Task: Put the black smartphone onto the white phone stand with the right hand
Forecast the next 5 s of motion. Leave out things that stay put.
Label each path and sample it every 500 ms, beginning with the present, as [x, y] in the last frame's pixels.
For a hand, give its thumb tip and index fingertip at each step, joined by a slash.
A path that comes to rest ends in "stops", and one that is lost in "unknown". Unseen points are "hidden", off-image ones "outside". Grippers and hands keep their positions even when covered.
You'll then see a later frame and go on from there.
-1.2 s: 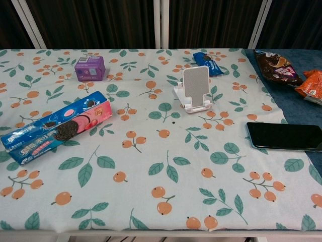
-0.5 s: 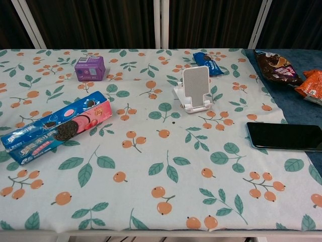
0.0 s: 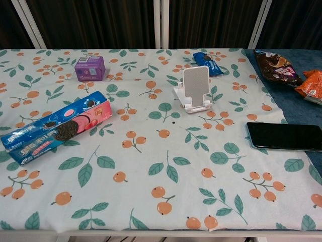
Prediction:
black smartphone: [287, 137] [287, 137] [287, 137] [287, 136] [286, 134] [286, 128] [288, 120] [285, 85] [271, 45] [255, 47] [232, 50]
right robot hand: outside [318, 154]/[287, 105] [301, 153]/[277, 110] [299, 154]/[278, 120] [297, 150]/[278, 122] [297, 145]/[279, 116] [298, 137]/[281, 107] [299, 101]/[280, 70] [286, 53]/[257, 29] [271, 50]/[238, 43] [248, 52]/[214, 52]

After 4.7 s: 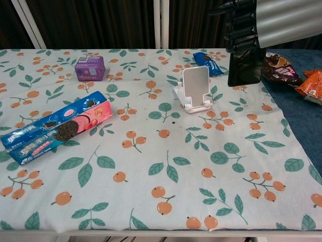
black smartphone: [249, 51] [221, 49] [210, 60] [204, 66] [201, 71] stops
right robot hand: [265, 52]/[231, 52] [237, 51]/[203, 51] [226, 61]/[194, 63] [221, 67]/[188, 68] [217, 71]/[184, 74] [216, 74]/[184, 77] [218, 72]/[182, 75] [219, 68]/[166, 78] [250, 40]/[234, 29] [268, 23]/[274, 0] outside

